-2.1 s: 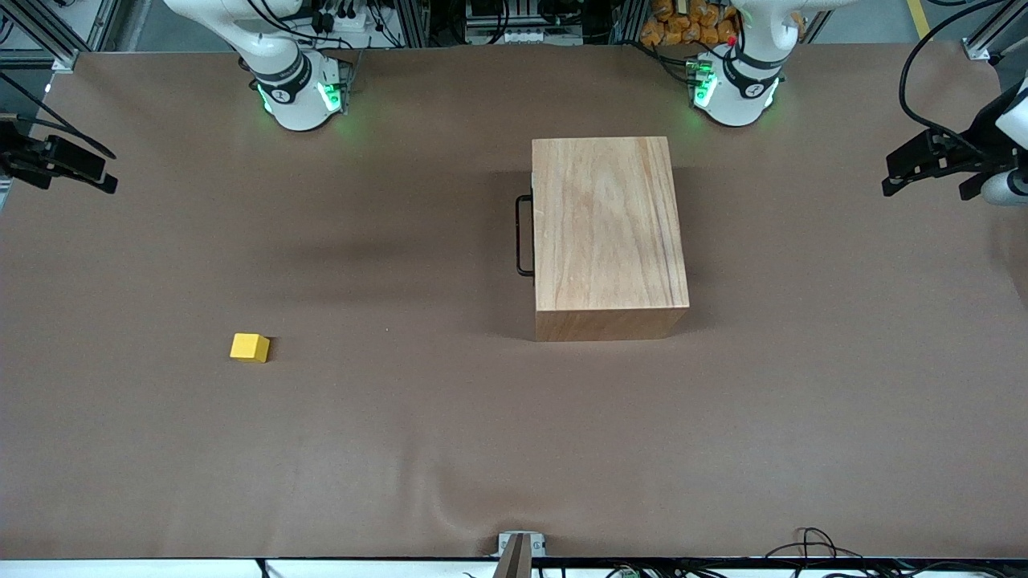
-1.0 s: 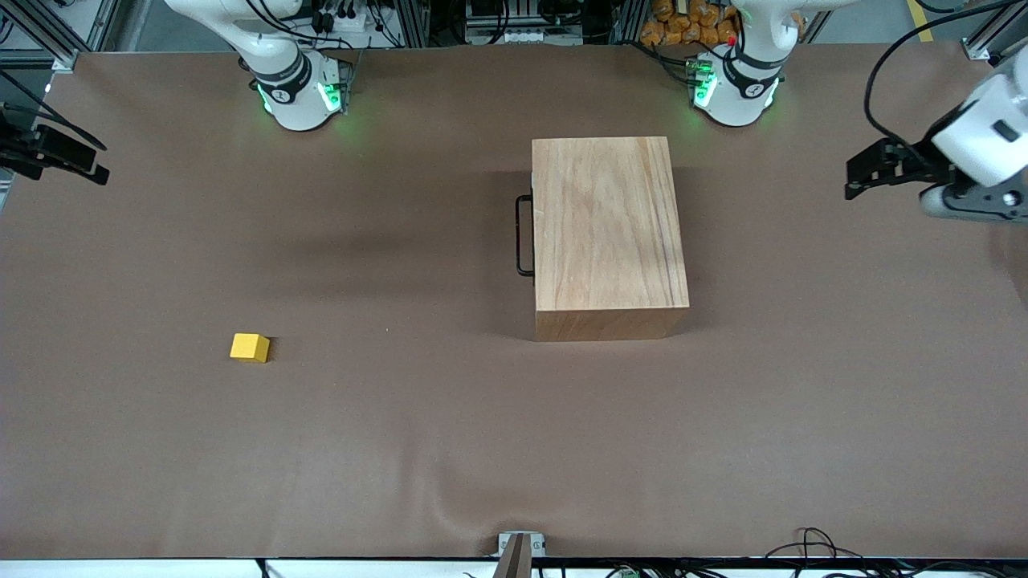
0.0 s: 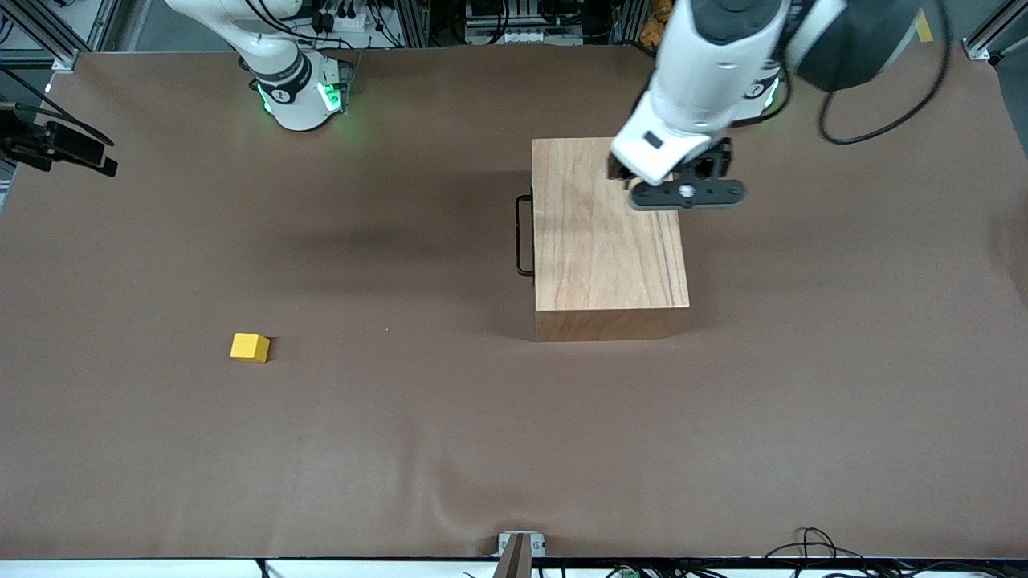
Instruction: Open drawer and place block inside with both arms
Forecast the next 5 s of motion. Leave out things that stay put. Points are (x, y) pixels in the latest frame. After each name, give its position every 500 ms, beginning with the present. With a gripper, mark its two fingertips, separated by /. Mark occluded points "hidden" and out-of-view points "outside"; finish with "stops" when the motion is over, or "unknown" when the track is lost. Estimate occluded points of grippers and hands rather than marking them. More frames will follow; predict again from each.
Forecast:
wooden drawer with black handle: (598, 236) (598, 236) (598, 236) (598, 236) (598, 236) (598, 236) (597, 236) (594, 236) (589, 236) (577, 236) (564, 236)
robot's left gripper: (630, 184)/(692, 182) (515, 208)/(570, 201) (466, 207)/(515, 195) (466, 227)/(512, 216) (476, 224)/(521, 219) (479, 226)/(522, 223) (479, 230)/(522, 227) (475, 233)/(518, 231) (465, 235)/(509, 235) (451, 234)/(495, 235) (444, 229)/(487, 231)
robot's right gripper: (53, 165)/(113, 170) (57, 169)/(117, 174) (62, 188)/(121, 193) (72, 203)/(129, 208) (74, 202)/(132, 207) (63, 186)/(123, 191) (54, 163)/(117, 165) (40, 169)/(107, 175) (57, 172)/(118, 177) (68, 173)/(126, 176) (71, 176)/(129, 179)

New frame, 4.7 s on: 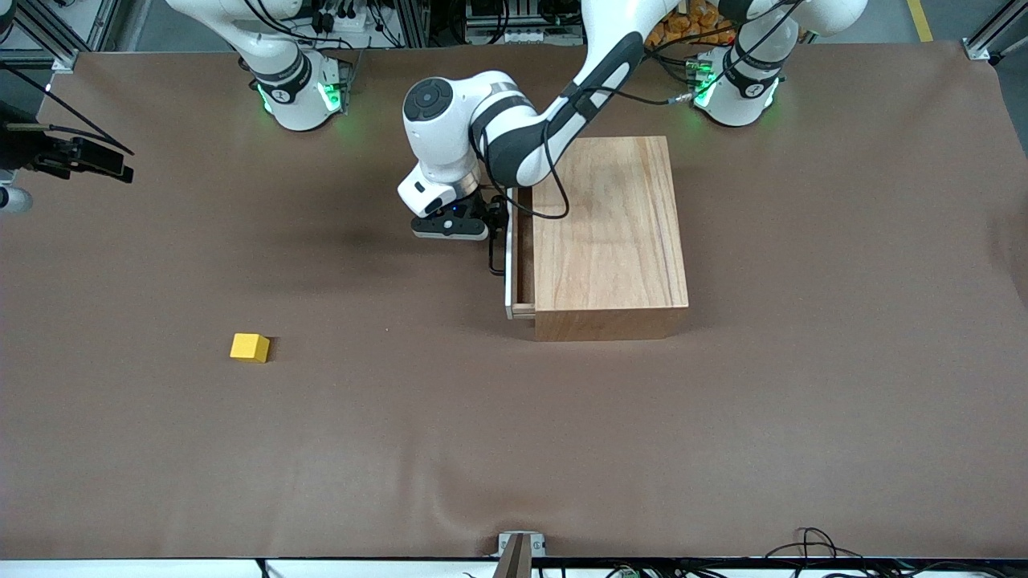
yellow block: (251, 347) (251, 347) (251, 347) (251, 347) (251, 347) (251, 347) (250, 347) (236, 345) (222, 342) (207, 338) (159, 286)
wooden drawer with black handle: (572, 236) (559, 236) (550, 236) (541, 236) (533, 236) (514, 236) stops
robot's left gripper: (448, 231)/(492, 233) (437, 226)/(481, 230) (426, 225)/(470, 230) (420, 224)/(464, 230) (410, 220)/(454, 228) (382, 206)/(425, 218) (371, 196)/(415, 209) (377, 195)/(427, 205) (422, 206)/(479, 213) (536, 220)/(601, 222) (690, 223)/(762, 227)
robot's right gripper: (71, 173)/(129, 176) (74, 187)/(131, 191) (95, 201)/(150, 204) (127, 239)/(177, 243) (165, 269)/(211, 272) (191, 307)/(234, 310) (212, 337)/(253, 340) (235, 349)/(275, 352) (233, 354)/(261, 356) (195, 347)/(221, 347) (146, 297)/(174, 291)

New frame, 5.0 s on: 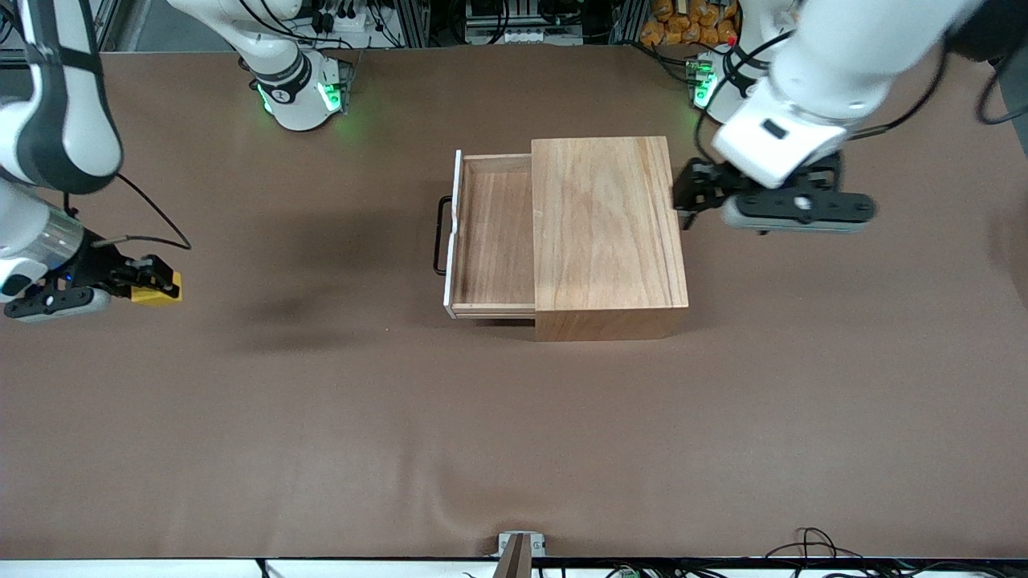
yellow block: (157, 287) (195, 258) (319, 249) (410, 250) hidden hidden (503, 249) stops
robot's left gripper: (684, 224)/(755, 227) (801, 215)/(876, 220) (835, 209)/(904, 211) (882, 210)/(950, 206) (913, 214)/(984, 215) (899, 213)/(970, 215) (893, 213)/(964, 215) stops
robot's right gripper: (146, 299)/(174, 294) (189, 272)/(220, 260) (306, 259)/(339, 249) (404, 270)/(435, 266) (469, 258)/(499, 256) (476, 258)/(504, 257) (484, 259)/(511, 258) (480, 252)/(525, 251) (472, 251)/(519, 250) (416, 248)/(467, 246) (297, 251)/(354, 245)

